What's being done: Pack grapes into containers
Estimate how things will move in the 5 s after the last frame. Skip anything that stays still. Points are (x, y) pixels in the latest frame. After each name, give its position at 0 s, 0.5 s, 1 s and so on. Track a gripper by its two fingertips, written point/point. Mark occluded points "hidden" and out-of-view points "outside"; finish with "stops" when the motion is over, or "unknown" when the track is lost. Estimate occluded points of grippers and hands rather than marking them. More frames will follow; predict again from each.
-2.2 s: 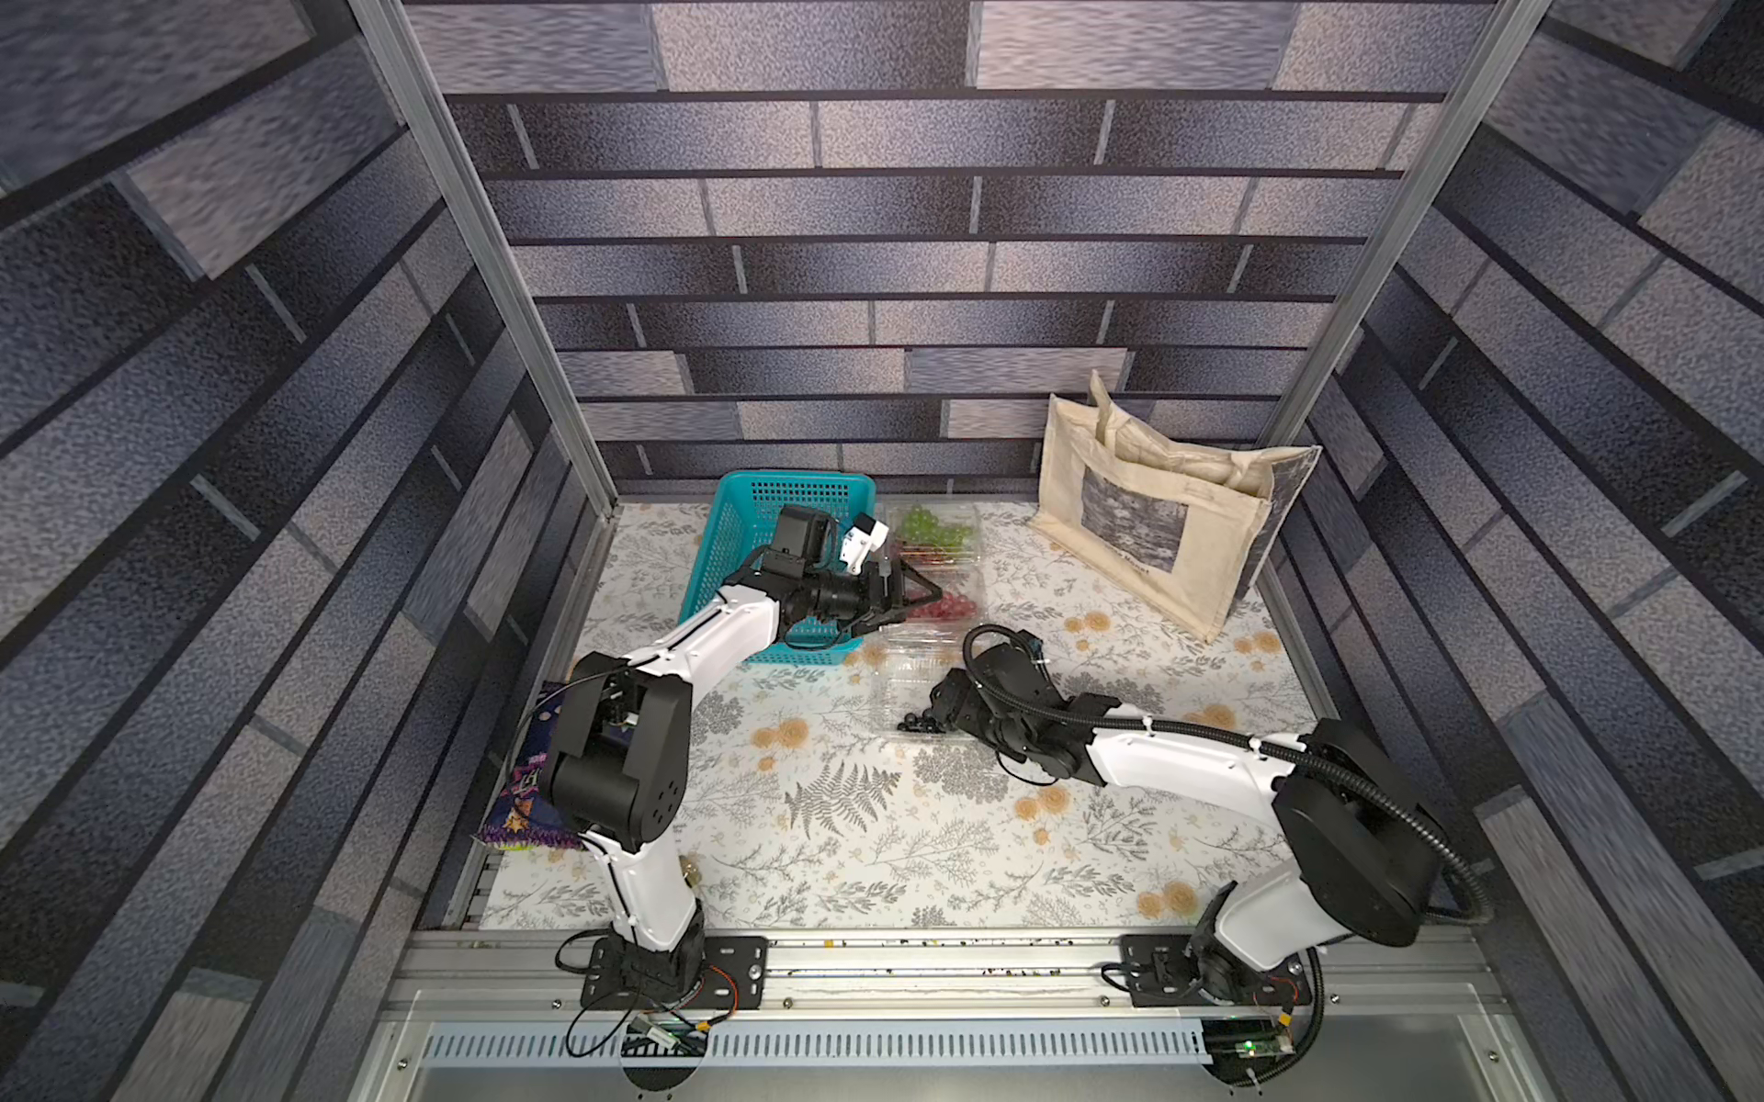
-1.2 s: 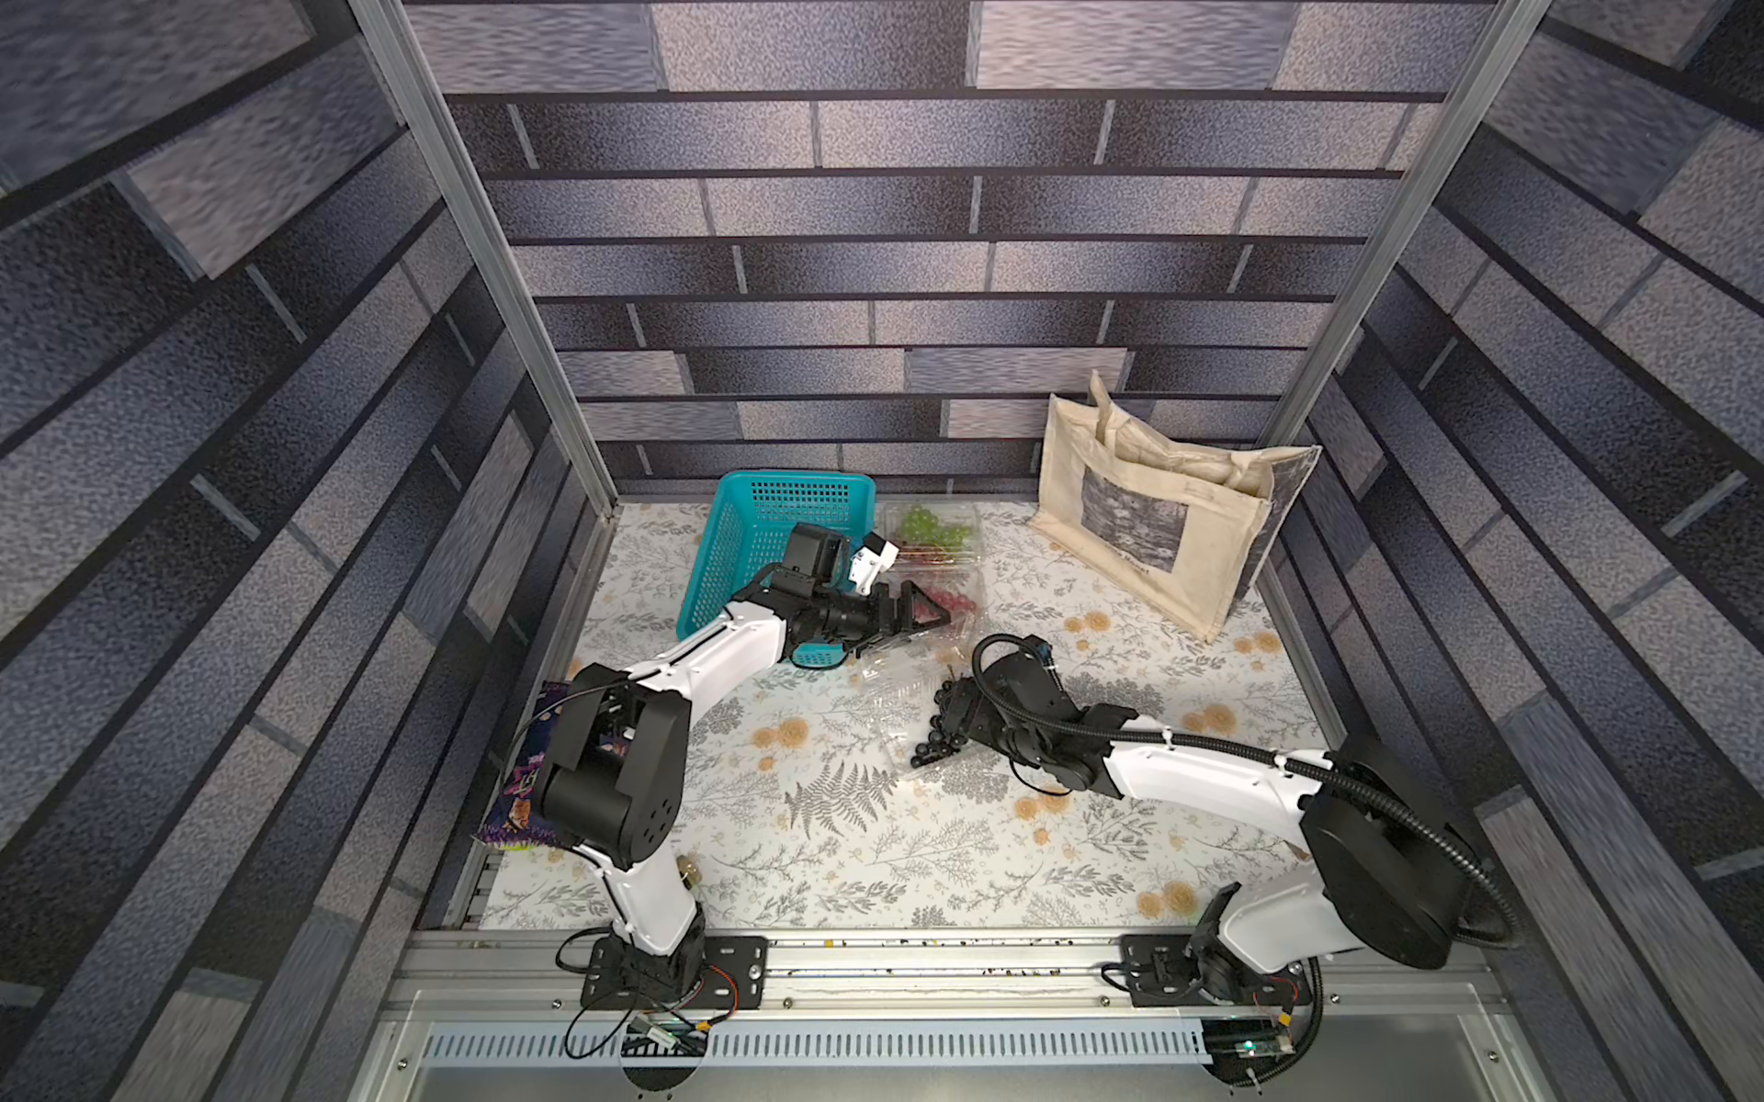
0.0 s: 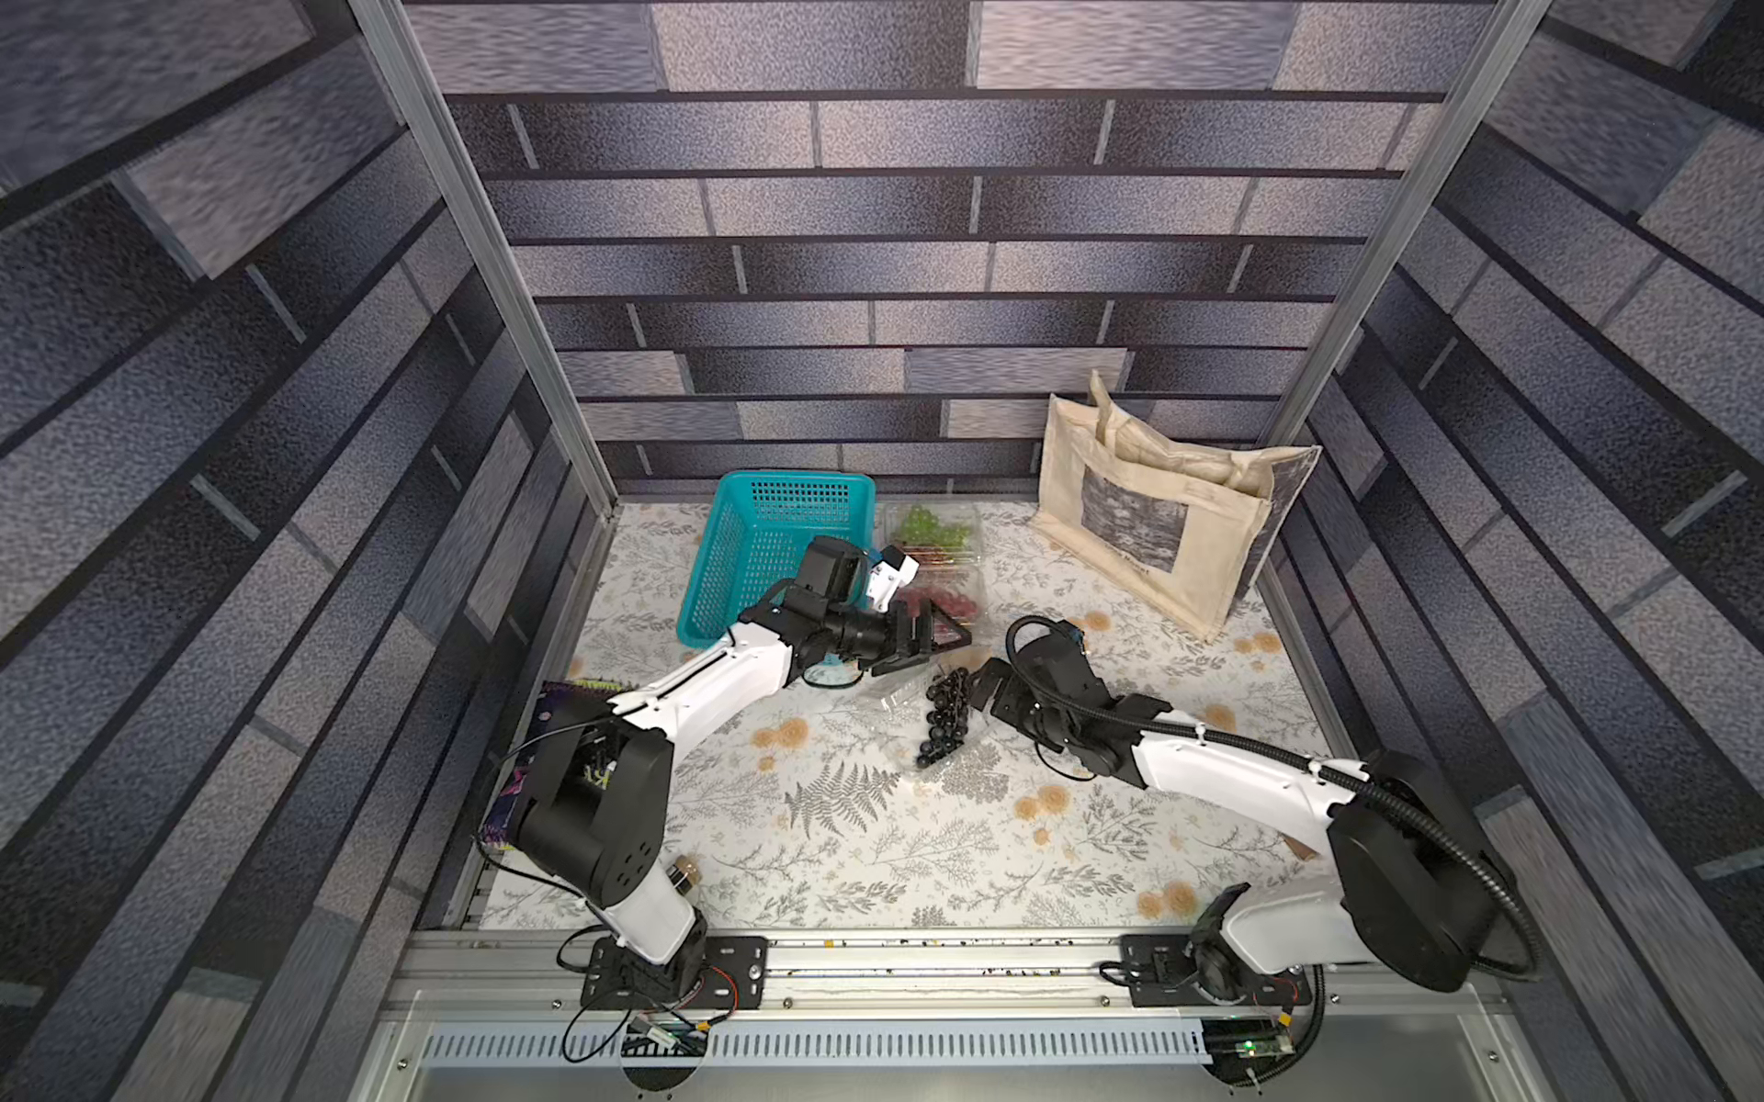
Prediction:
robot's left gripper: (929, 656)/(970, 640) (947, 673)/(989, 658) (954, 709)/(999, 697) stops
robot's right gripper: (971, 679)/(1024, 710) (1035, 700)/(1090, 732) (1014, 701)/(1052, 723) (1001, 703)/(1019, 717) (996, 704)/(1007, 713) (1012, 705)/(1022, 716) (1027, 705)/(1035, 717) (1021, 710)/(1027, 720) stops

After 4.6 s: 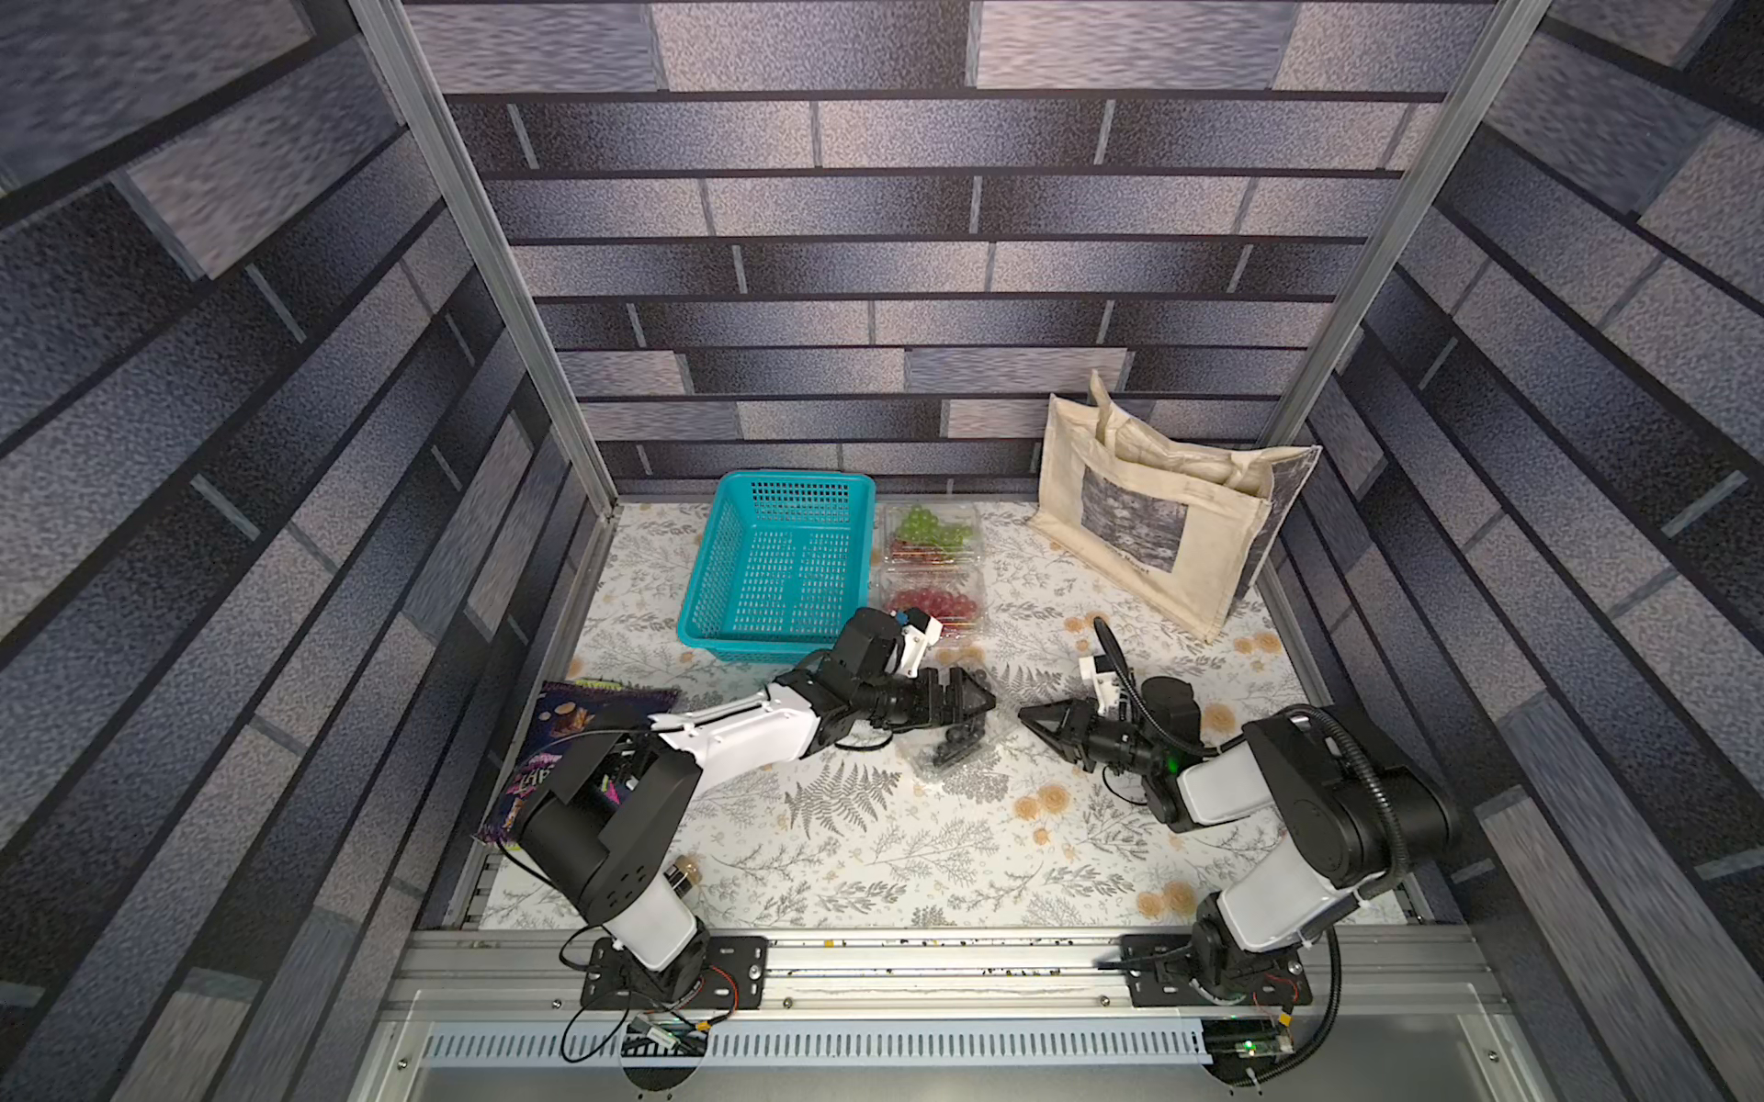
robot's left gripper: (947, 712)/(994, 704) (947, 711)/(994, 704) (867, 669)/(919, 658) (879, 740)/(931, 718) (880, 704)/(929, 678) (869, 681)/(918, 656) (856, 753)/(898, 734) (886, 735)/(904, 725) stops
robot's right gripper: (1019, 714)/(1021, 720) (1014, 716)/(1015, 718) (1014, 698)/(1022, 715) (1004, 681)/(1028, 705) (977, 702)/(1010, 722) (976, 702)/(1012, 723) (977, 679)/(1017, 700) (974, 676)/(1015, 697) (972, 682)/(1013, 703) stops

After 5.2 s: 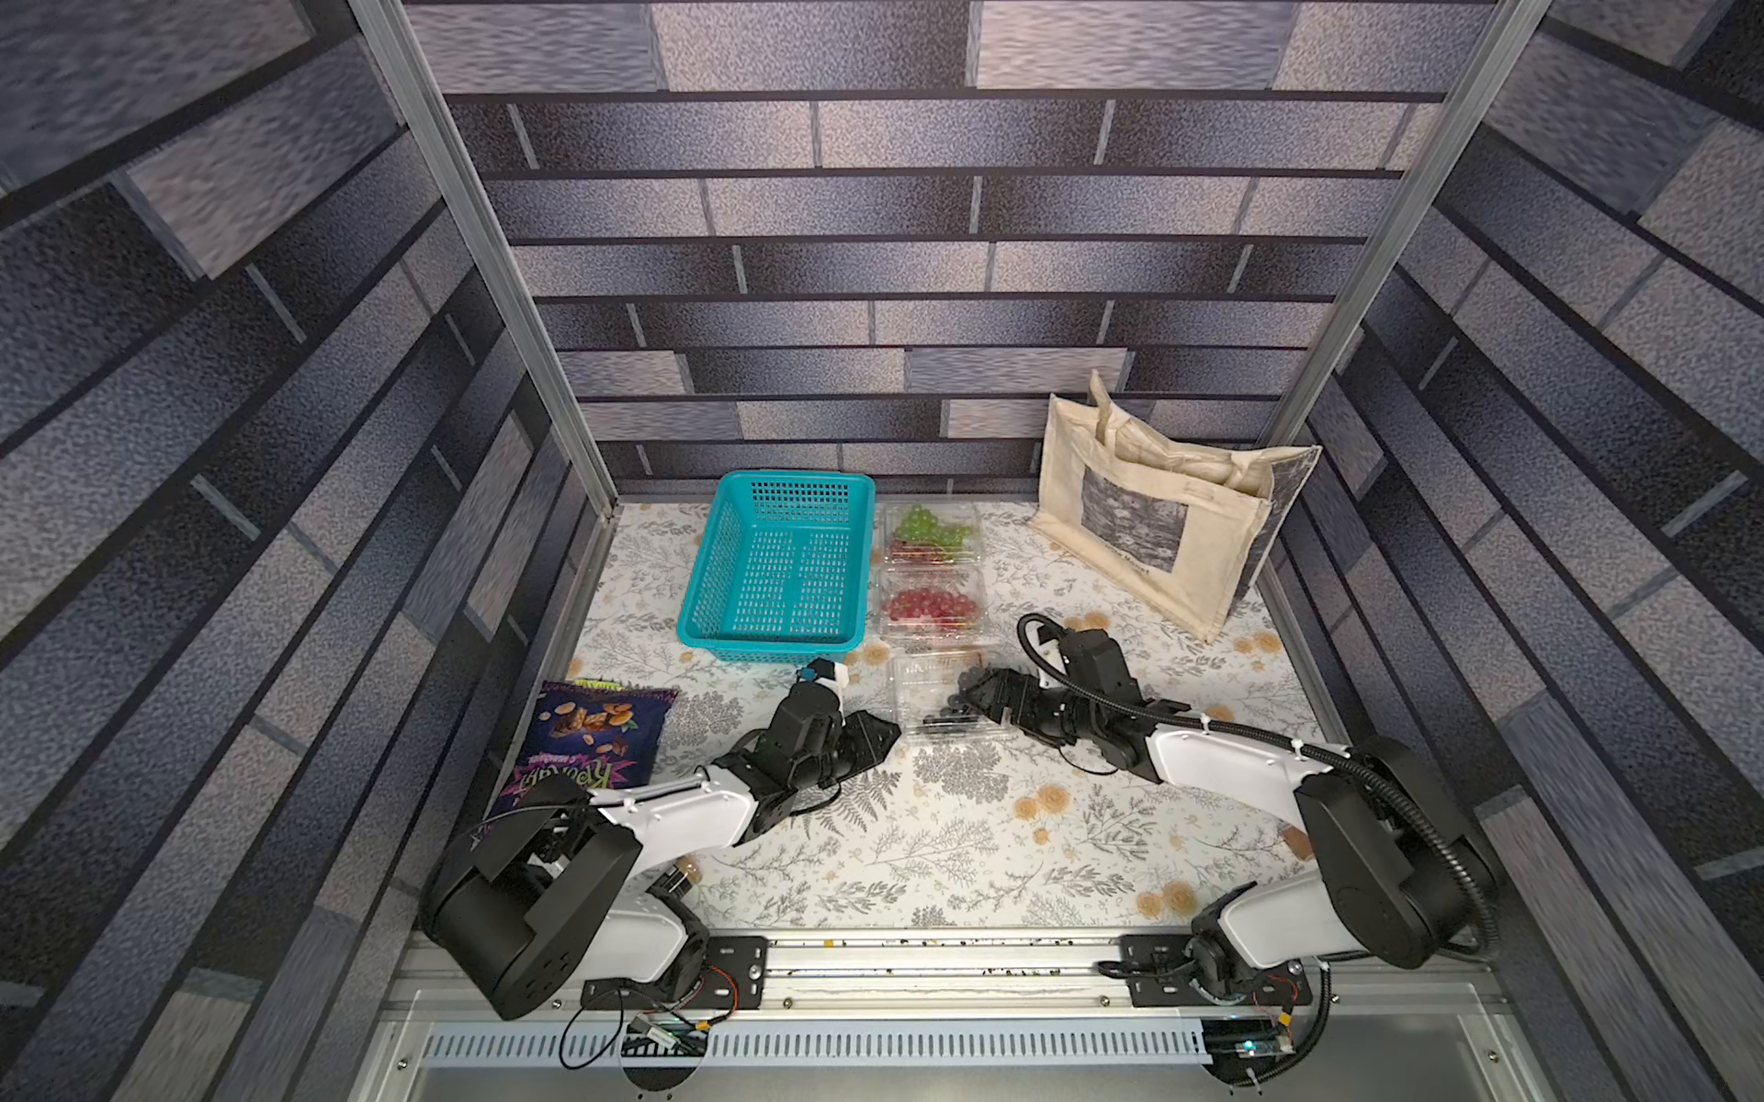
robot's left gripper: (890, 736)/(899, 732) (890, 735)/(898, 731) (892, 731)/(898, 728) (894, 727)/(899, 724) (896, 723)/(899, 722) (846, 706)/(889, 693) (711, 678)/(767, 645) (594, 686)/(657, 639) (596, 698)/(659, 658) (621, 683)/(686, 654) (635, 666)/(700, 643)
robot's right gripper: (964, 697)/(1003, 716) (962, 701)/(1002, 719) (960, 704)/(999, 722) (957, 705)/(997, 723) (957, 704)/(997, 722) (955, 688)/(1003, 701) (1022, 661)/(1080, 673) (1127, 653)/(1203, 664) (1140, 670)/(1215, 675) (1107, 655)/(1176, 652) (1130, 645)/(1199, 653)

